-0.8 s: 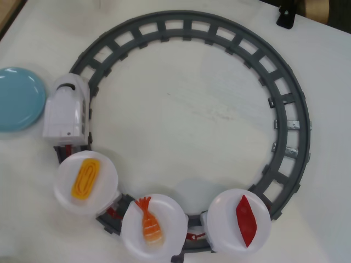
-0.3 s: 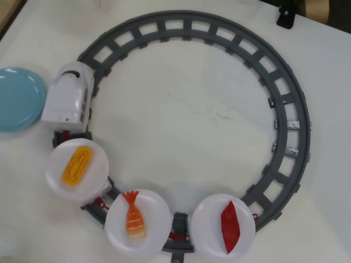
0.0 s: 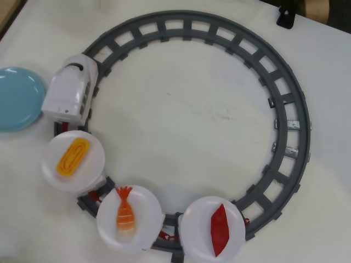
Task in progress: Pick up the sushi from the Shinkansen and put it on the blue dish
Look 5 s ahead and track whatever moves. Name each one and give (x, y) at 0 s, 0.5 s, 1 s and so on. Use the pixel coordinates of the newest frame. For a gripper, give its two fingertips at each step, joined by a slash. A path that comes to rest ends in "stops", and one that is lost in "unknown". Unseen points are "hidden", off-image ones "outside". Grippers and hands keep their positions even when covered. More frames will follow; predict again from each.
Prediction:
orange shrimp sushi: (126, 213) (112, 205) (101, 193) (90, 182) (79, 170) (73, 157) (69, 140) (67, 125) hidden hidden hidden
yellow egg sushi: (73, 157) (68, 144) (67, 129) (65, 115) (64, 100) (66, 87) (70, 73) (76, 61) (85, 51) (93, 41) (101, 31)
red tuna sushi: (220, 230) (203, 233) (186, 232) (169, 230) (152, 229) (136, 223) (121, 215) (106, 205) (96, 193) (86, 181) (75, 169)
white toy Shinkansen locomotive: (71, 90) (76, 79) (83, 69) (91, 59) (99, 49) (109, 41) (120, 34) (131, 28) (144, 24) (156, 20) (169, 16)
toy train car with white plate: (73, 163) (69, 150) (67, 136) (66, 121) (64, 107) (66, 95) (70, 83) (77, 70) (85, 60) (94, 49) (102, 39)
toy train car with white plate: (130, 219) (117, 212) (105, 200) (94, 189) (83, 178) (76, 166) (70, 151) (65, 137) (65, 123) (66, 110) (66, 96)
toy train car with white plate: (212, 230) (197, 231) (180, 229) (164, 228) (147, 226) (133, 220) (118, 213) (105, 203) (95, 191) (86, 180) (76, 168)
white robot gripper: outside outside outside outside (8, 148)/(3, 170) (64, 151)/(60, 178) (54, 142)/(64, 161) (55, 127)/(66, 139) outside outside outside

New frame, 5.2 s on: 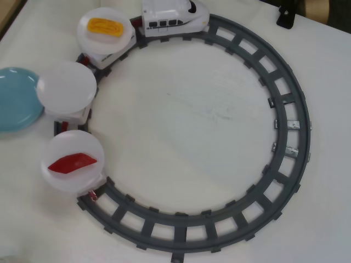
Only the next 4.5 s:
yellow egg sushi: (105, 27) (116, 19) (128, 13) (140, 9) (152, 5) (166, 4) (180, 3) (193, 4) (205, 5) (213, 6)
red tuna sushi: (72, 163) (67, 150) (63, 134) (61, 120) (61, 106) (63, 92) (66, 79) (72, 67) (78, 56) (82, 49)
white toy Shinkansen locomotive: (174, 16) (187, 16) (200, 18) (211, 20) (222, 23) (234, 27) (245, 33) (255, 40) (264, 48) (270, 53)
toy train car with white plate: (106, 36) (117, 29) (128, 22) (141, 17) (153, 14) (165, 11) (178, 10) (191, 11) (203, 12) (211, 13)
toy train car with white plate: (67, 91) (71, 80) (78, 68) (87, 57) (95, 48) (104, 39) (115, 31) (126, 25) (138, 19) (145, 16)
toy train car with white plate: (73, 163) (69, 149) (65, 135) (63, 121) (64, 108) (66, 95) (70, 83) (77, 71) (84, 61) (89, 54)

